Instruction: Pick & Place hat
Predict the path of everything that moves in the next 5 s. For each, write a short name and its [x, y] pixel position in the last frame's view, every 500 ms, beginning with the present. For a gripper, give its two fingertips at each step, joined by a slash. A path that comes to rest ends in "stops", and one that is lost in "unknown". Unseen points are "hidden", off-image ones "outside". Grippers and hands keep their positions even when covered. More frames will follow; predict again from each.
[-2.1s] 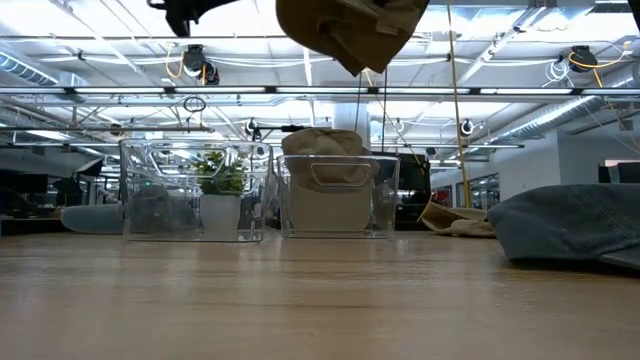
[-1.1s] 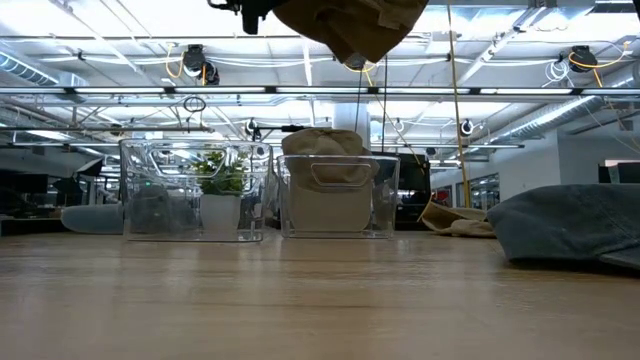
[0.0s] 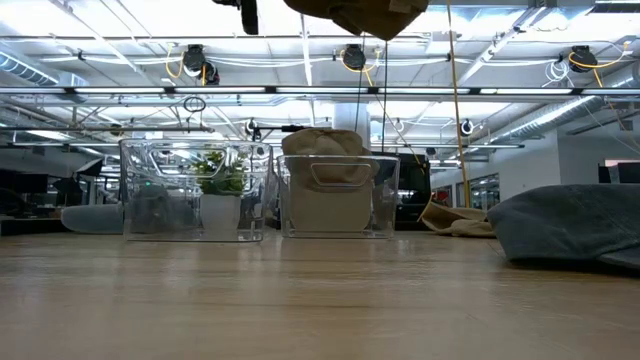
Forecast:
tan baseball cap: [357, 2] hidden hidden hidden hidden hidden hidden hidden hidden [373, 16] [362, 34]

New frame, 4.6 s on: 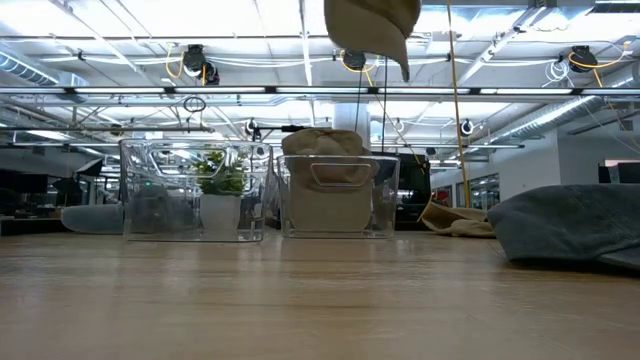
tan baseball cap: [373, 16] [359, 38] [346, 69] [339, 91] [339, 129] [334, 160] [330, 171] [328, 176] stops
robot's right gripper: outside outside [356, 14]/[356, 14] [346, 40]/[347, 40] [346, 73]/[346, 73] [339, 103]/[339, 102] [334, 115]/[335, 115] [331, 114]/[336, 111] [343, 85]/[349, 82] [394, 63]/[399, 60] [432, 62]/[434, 59]

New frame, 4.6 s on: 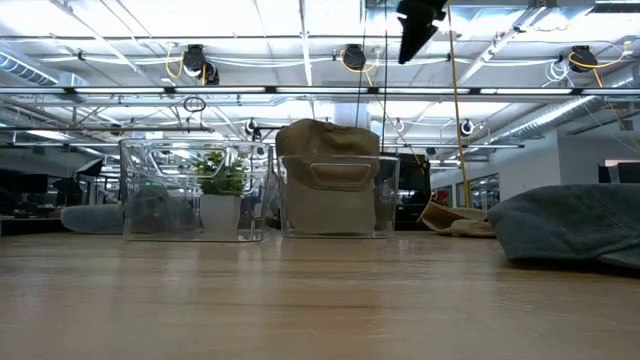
tan baseball cap: [476, 219] [476, 219] [476, 219] [476, 219] [476, 219] [476, 219] [477, 218] [478, 217] [472, 200] [454, 150] [423, 93]
robot's right gripper: [403, 61]/[408, 59] [441, 61]/[443, 59] [485, 61]/[483, 60] [541, 101]/[531, 95] [581, 151]/[559, 142] [563, 171]/[537, 161] [552, 192]/[525, 179] [533, 203]/[515, 192] [516, 193]/[516, 193] [473, 135]/[473, 135] [447, 81]/[447, 81]

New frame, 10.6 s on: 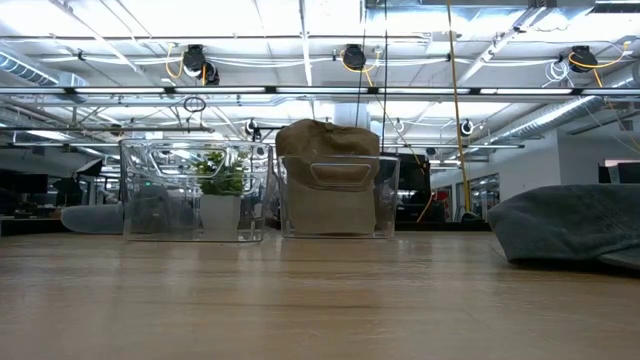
tan baseball cap: hidden hidden hidden hidden hidden hidden hidden [453, 18] [468, 36] [429, 41] [396, 42]

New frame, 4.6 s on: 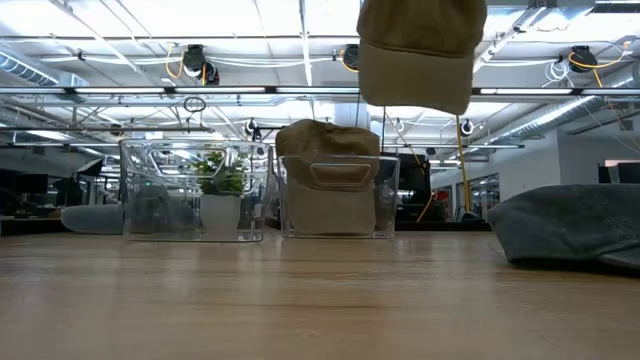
tan baseball cap: [421, 42] [390, 42] [358, 43] [345, 74] [337, 112] [335, 134] [334, 152] [334, 164] stops
robot's right gripper: outside outside outside [349, 20]/[349, 19] [341, 64]/[340, 64] [343, 86]/[343, 86] [350, 111]/[350, 111] [333, 105]/[331, 102] [343, 97]/[342, 90] [357, 42]/[363, 41] outside/[381, 15]

